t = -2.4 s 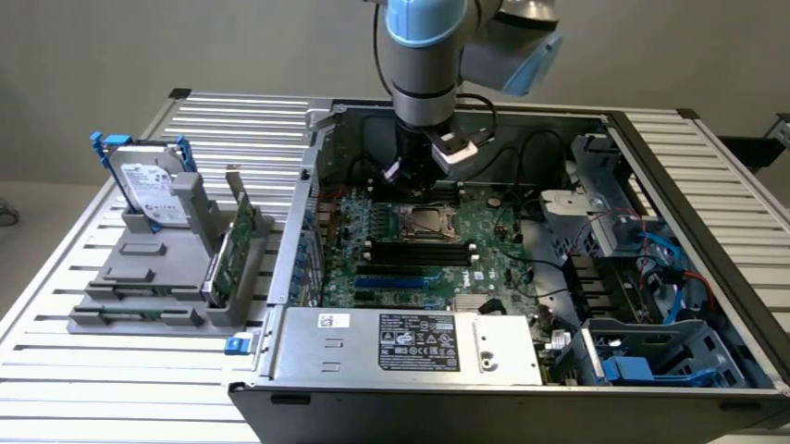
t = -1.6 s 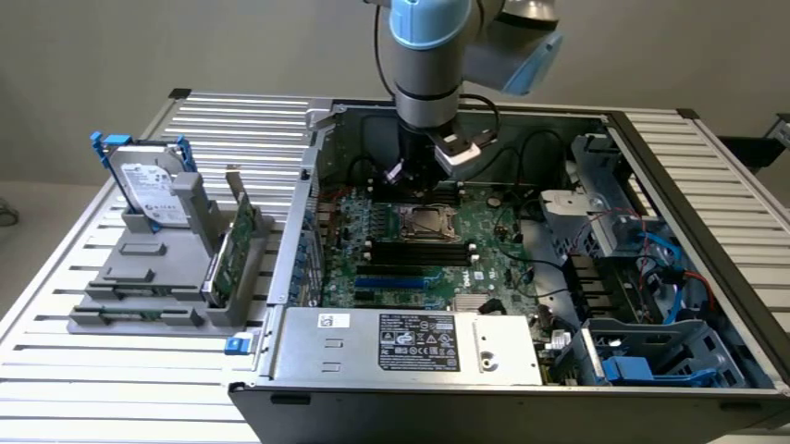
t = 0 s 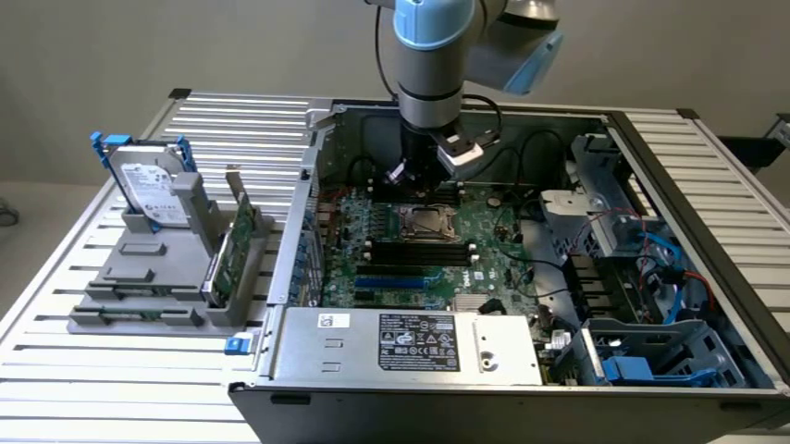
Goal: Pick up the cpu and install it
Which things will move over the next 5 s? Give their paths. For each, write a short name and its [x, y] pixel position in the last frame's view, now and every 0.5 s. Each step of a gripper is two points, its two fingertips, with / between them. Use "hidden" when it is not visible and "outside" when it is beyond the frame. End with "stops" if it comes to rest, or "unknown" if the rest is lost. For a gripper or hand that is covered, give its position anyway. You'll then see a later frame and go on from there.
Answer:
metal CPU socket lever: [427, 206] [427, 206] [427, 206] [427, 205] [427, 204] [427, 203] [426, 201] [425, 198] [423, 196] [420, 194] [416, 192]
gripper: [426, 201]/[427, 201] [426, 201]/[426, 201] [425, 201]/[425, 201] [424, 202]/[424, 202] [423, 200]/[423, 200] [423, 197]/[423, 197] [419, 196]/[419, 196] [418, 195]/[418, 195] [417, 194]/[417, 194] [414, 192]/[414, 191] [409, 189]/[410, 189]

